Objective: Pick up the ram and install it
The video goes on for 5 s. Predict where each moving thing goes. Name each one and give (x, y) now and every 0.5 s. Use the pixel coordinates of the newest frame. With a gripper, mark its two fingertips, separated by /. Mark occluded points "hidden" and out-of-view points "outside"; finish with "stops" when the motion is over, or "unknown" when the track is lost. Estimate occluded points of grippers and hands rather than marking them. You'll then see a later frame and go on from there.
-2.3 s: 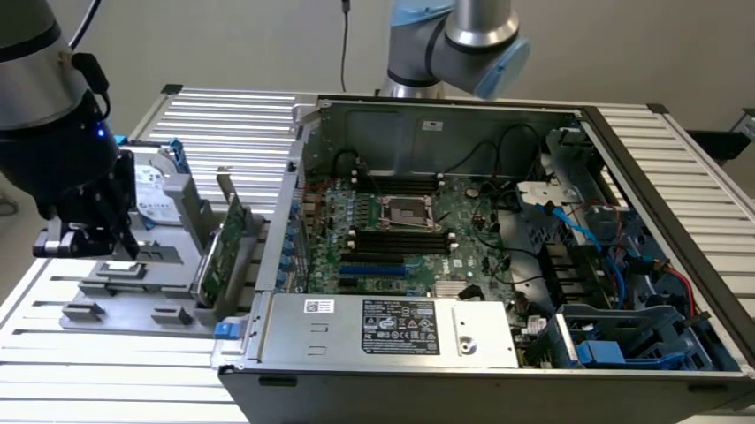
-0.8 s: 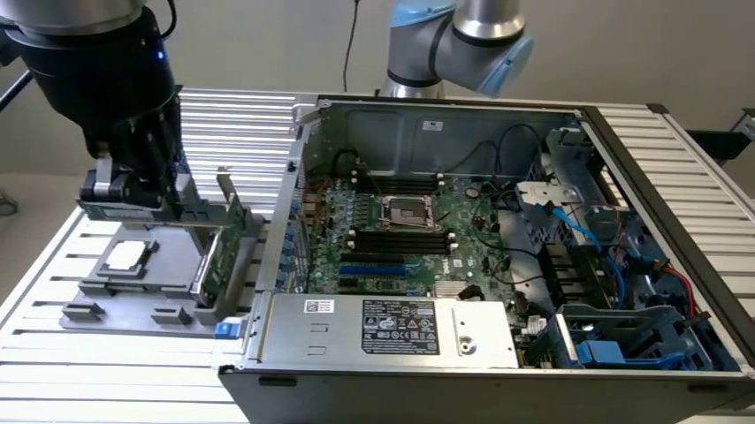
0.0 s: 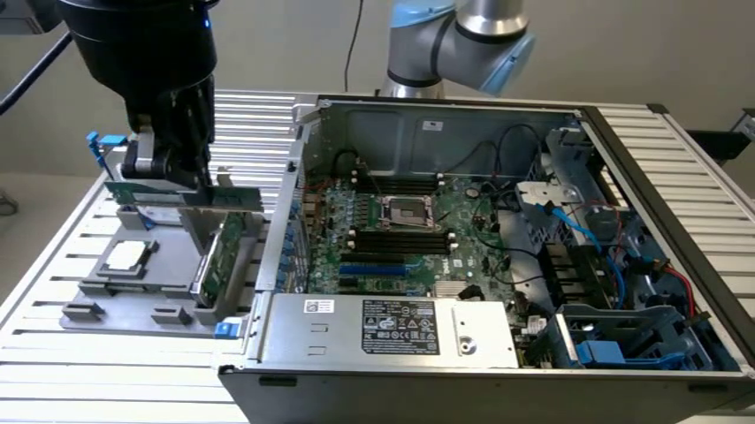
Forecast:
green RAM stick: (184, 197) (209, 196) (235, 196) (261, 197) (287, 197) (313, 197) (340, 198) (362, 199) (379, 196) (384, 188) (390, 182)
gripper: (210, 196)/(209, 199) (236, 196)/(235, 199) (261, 196)/(261, 199) (286, 197)/(286, 200) (311, 197)/(311, 200) (336, 197)/(336, 200) (361, 199)/(361, 202) (385, 200)/(385, 202) (394, 195)/(395, 198) (397, 187)/(397, 190) (401, 180)/(401, 183)

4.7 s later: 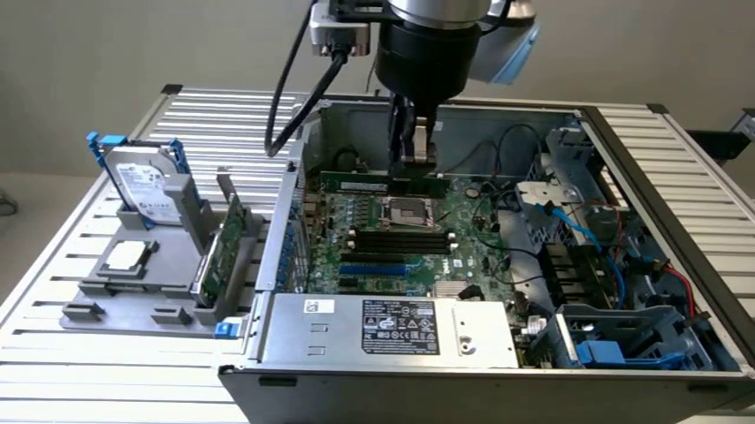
green RAM stick: (386, 185) (393, 179) (399, 174) (406, 170) (413, 165) (416, 165) (416, 166) (416, 166) (416, 166) (415, 169) (413, 175)
gripper: (398, 184)/(399, 187) (403, 178)/(404, 180) (409, 174)/(410, 176) (416, 170)/(417, 172) (424, 166)/(424, 168) (426, 166)/(427, 168) (426, 167)/(426, 169) (426, 167)/(426, 169) (426, 167)/(426, 169) (426, 167)/(426, 169) (421, 172)/(421, 174)

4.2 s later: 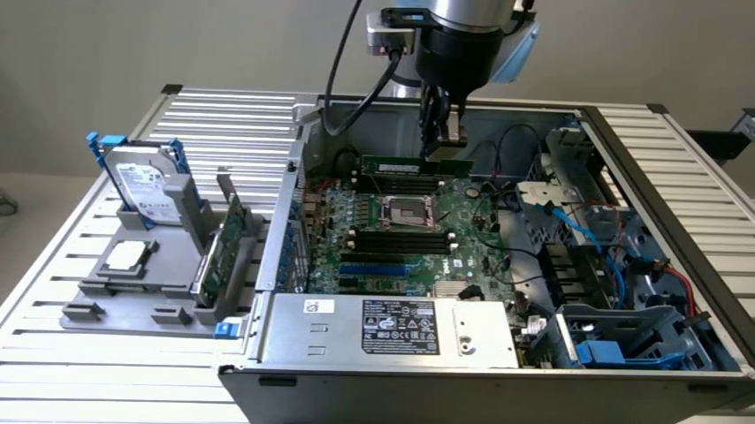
green RAM stick: (416, 166) (414, 172) (412, 177) (410, 183) (408, 189) (408, 198) (407, 206) (408, 212) (408, 217) (409, 222) (409, 224)
gripper: (426, 167)/(426, 169) (426, 169)/(426, 171) (418, 175)/(418, 177) (416, 182)/(417, 184) (416, 191)/(416, 193) (415, 199)/(416, 201) (415, 206)/(415, 208) (415, 212)/(415, 214) (418, 216)/(418, 219) (418, 221)/(419, 223) (418, 225)/(418, 228)

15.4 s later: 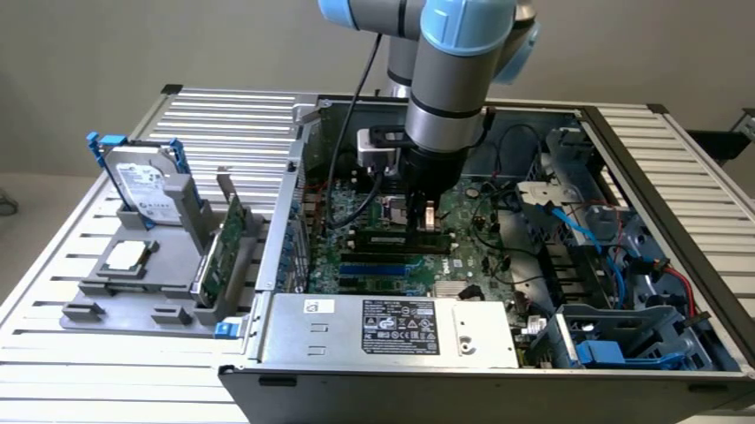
gripper: (410, 239)/(411, 241) (410, 239)/(411, 241) (410, 239)/(411, 241) (410, 239)/(411, 241) (411, 239)/(411, 241) (412, 239)/(412, 241) (412, 240)/(412, 242) (412, 240)/(412, 242) (411, 235)/(413, 247) (411, 227)/(414, 243) (410, 219)/(413, 235)

